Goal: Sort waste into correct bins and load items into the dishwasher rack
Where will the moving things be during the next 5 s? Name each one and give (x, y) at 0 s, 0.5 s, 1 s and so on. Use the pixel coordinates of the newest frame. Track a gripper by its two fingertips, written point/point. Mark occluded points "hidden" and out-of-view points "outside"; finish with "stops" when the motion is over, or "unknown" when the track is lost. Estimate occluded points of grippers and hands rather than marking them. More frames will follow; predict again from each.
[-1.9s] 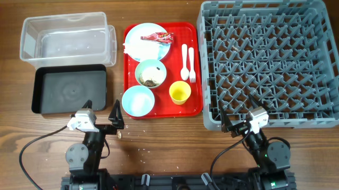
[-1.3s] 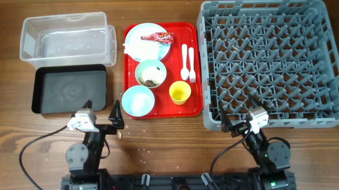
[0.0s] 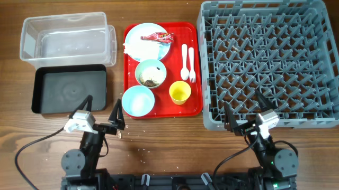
red snack wrapper: (158, 37) (158, 37) (158, 37) (158, 37) (158, 37) (158, 37) (159, 38) (157, 35) (146, 17) (111, 12) (94, 42)
crumpled white napkin: (143, 50) (143, 50) (143, 50) (143, 50) (143, 50) (143, 50) (142, 47) (140, 38) hidden hidden (80, 46)
robot's left gripper: (90, 95)/(118, 99) (78, 73)/(110, 78) (93, 18)/(122, 15) (134, 33)/(158, 31) (137, 39)/(159, 30) (136, 39)/(159, 33) (139, 50)/(160, 41) (144, 48)/(155, 43) (147, 42)/(147, 42) (103, 0)/(103, 0) (70, 44)/(81, 34)
robot's right gripper: (226, 102)/(255, 90) (232, 69)/(267, 55) (220, 43)/(250, 32) (214, 58)/(241, 54) stops

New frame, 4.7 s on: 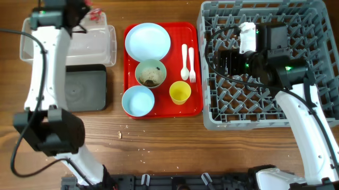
red snack wrapper: (90, 14) (95, 42) (95, 42) hidden hidden (95, 42) hidden hidden hidden hidden hidden
yellow cup: (180, 92) (180, 92) (180, 92) (180, 93) (181, 94) (182, 95) (179, 65) (180, 56) (201, 58) (219, 62) (221, 76)
robot's left gripper: (74, 11)/(74, 11) (69, 45)/(83, 32) (79, 34)/(103, 21) (141, 66)/(165, 66) (165, 88)/(185, 92) (175, 95)/(175, 95) (172, 68)/(172, 68) (175, 60)/(175, 60) (174, 61)/(175, 57) (159, 66)/(170, 63) (145, 67)/(159, 65)
robot's right gripper: (214, 59)/(241, 55) (214, 59)/(241, 55) (214, 59)/(241, 55) (214, 59)/(241, 55) (214, 59)/(241, 55) (213, 59)/(239, 55) (190, 59)/(205, 51) (182, 64)/(187, 55) (178, 63)/(182, 57) (226, 79)/(240, 83) (229, 98)/(245, 103)

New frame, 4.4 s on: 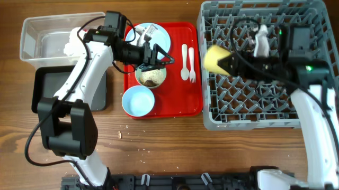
yellow cup: (219, 60) (221, 73) (222, 87) (224, 101) stops
green bowl: (150, 73) (150, 73) (150, 73) (150, 73) (150, 73) (150, 73) (136, 74) (102, 79) (81, 77) (73, 77) (84, 74)
rice and brown food scraps: (151, 77) (151, 77) (151, 77) (151, 77) (151, 77) (151, 77) (136, 78) (99, 83) (76, 88) (70, 92) (67, 94)
robot's left gripper: (165, 65)/(173, 61) (145, 67)/(160, 65) (146, 67)/(161, 65) (147, 67)/(162, 66) (163, 71)/(180, 76) (160, 75)/(170, 78) (162, 75)/(162, 75) (114, 71)/(114, 71) (76, 69)/(76, 69) (57, 65)/(57, 65) (72, 64)/(71, 64)
robot's right gripper: (221, 65)/(233, 67) (230, 99)/(246, 103) (222, 96)/(238, 99) (220, 88)/(241, 92) (225, 59)/(251, 63) (225, 59)/(252, 63) (225, 58)/(253, 63) (225, 58)/(253, 62) stops

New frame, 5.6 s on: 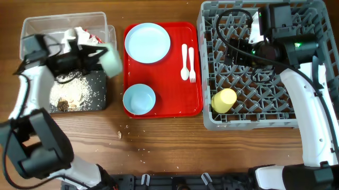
green bowl: (110, 60) (175, 77) (179, 81) (177, 82) (176, 83) (204, 48) (232, 12) (229, 15) (218, 32) (216, 35) (216, 35)
robot's left gripper: (108, 50)/(108, 50) (179, 71)/(182, 71) (158, 64)/(165, 64) (109, 60)/(121, 53) (108, 61)/(123, 52) (104, 63)/(127, 50) stops
robot's right gripper: (225, 54)/(252, 58) (225, 54)/(252, 57) (211, 50)/(237, 52) (177, 74)/(198, 71) (186, 77)/(188, 76) (201, 37)/(201, 37) (247, 3)/(247, 3) (236, 18)/(240, 17) (209, 34)/(225, 28) (166, 61)/(182, 59) (154, 100)/(160, 100)

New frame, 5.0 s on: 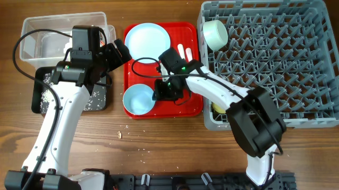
light blue bowl: (139, 99) (177, 80) (215, 60) (244, 45) (236, 51) hidden (218, 74) stops
light blue plate: (148, 43) (148, 43) (148, 43) (148, 43) (148, 43) (148, 43) (148, 43) (150, 47) (154, 53) (156, 55) (158, 57)
robot's right gripper: (154, 100)/(160, 100) (180, 74)/(180, 74) (280, 46)/(280, 46) (247, 45)/(247, 45) (243, 50)/(243, 50) (216, 61)/(231, 51) (169, 39)/(186, 39) (153, 53)/(163, 54) (155, 59)/(164, 60) (162, 59)/(174, 61) (167, 69)/(171, 70)

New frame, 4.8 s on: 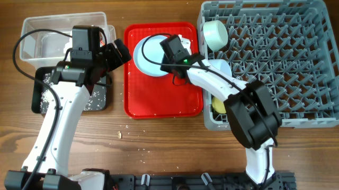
light blue plate: (156, 55) (160, 60) (162, 62) (158, 61) (186, 20) hidden (248, 26) stops
white plastic spoon: hidden hidden hidden hidden (185, 63) (185, 63) (185, 63) (185, 63) (185, 63) (161, 81) (161, 81)
robot's right gripper: (167, 64)/(175, 66) (164, 69)/(174, 71) (173, 75)/(184, 79) (175, 75)/(175, 75) (246, 14)/(246, 14) (284, 19)/(285, 19) (258, 21)/(276, 16) (189, 33)/(211, 24) (173, 65)/(187, 66) (172, 69)/(186, 72) (147, 87)/(161, 89)

